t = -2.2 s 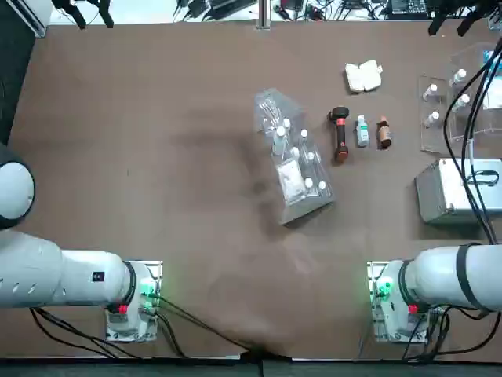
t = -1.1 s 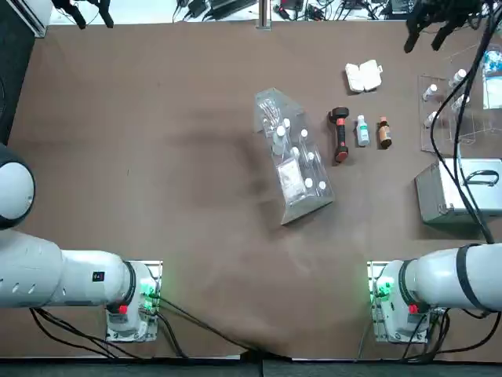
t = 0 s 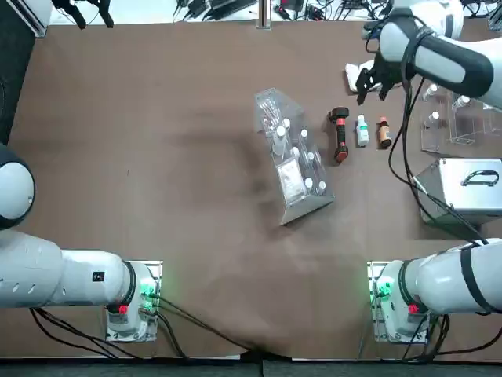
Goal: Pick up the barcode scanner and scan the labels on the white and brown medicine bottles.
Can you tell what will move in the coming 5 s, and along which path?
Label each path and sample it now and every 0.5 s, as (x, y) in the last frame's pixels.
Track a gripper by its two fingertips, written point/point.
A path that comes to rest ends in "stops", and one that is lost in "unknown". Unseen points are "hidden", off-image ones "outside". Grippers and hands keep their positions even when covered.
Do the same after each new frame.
black and red barcode scanner: (340, 134) (340, 134) (340, 134) (340, 134) (340, 134) (340, 134) (340, 134) (340, 133) (342, 128) (353, 115) (374, 109)
right gripper: (359, 104)/(382, 99) (346, 116)/(368, 112) (336, 123)/(358, 120) (334, 128)/(355, 126) (333, 131)/(353, 131) (332, 133)/(352, 134) (332, 137)/(351, 138) (334, 137)/(348, 138) (337, 132)/(347, 133) (348, 120)/(357, 121) (368, 113)/(378, 114)

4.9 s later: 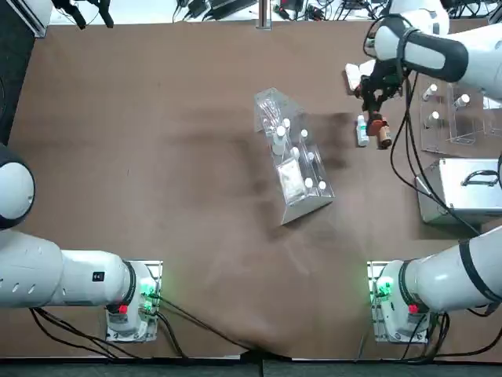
black and red barcode scanner: (373, 107) (380, 120) (381, 133) (393, 132) (405, 130) (410, 130) (407, 130) (402, 128) (385, 119) (368, 110) (355, 110)
right gripper: (366, 111)/(376, 112) (376, 125)/(386, 126) (376, 137)/(387, 138) (389, 136)/(399, 137) (402, 134)/(411, 136) (406, 136)/(416, 137) (404, 135)/(414, 137) (399, 134)/(409, 135) (381, 125)/(391, 126) (364, 116)/(373, 116) (351, 116)/(360, 116)

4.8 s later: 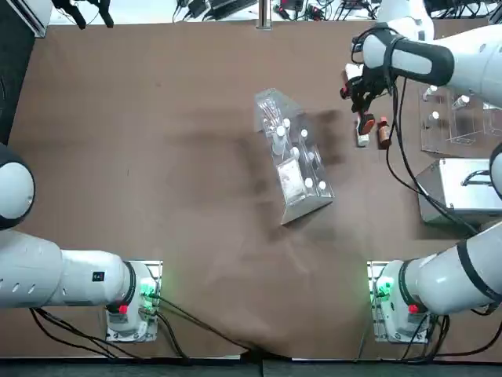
black and red barcode scanner: (360, 105) (351, 114) (348, 119) (346, 125) (344, 128) stops
right gripper: (355, 112)/(364, 112) (347, 120)/(356, 120) (344, 125)/(354, 125) (342, 130)/(352, 130) (340, 133)/(350, 133) (338, 133)/(350, 133) (336, 132)/(350, 132) (334, 120)/(353, 119) (347, 97)/(368, 96) (375, 72)/(396, 71) (399, 50)/(424, 49)

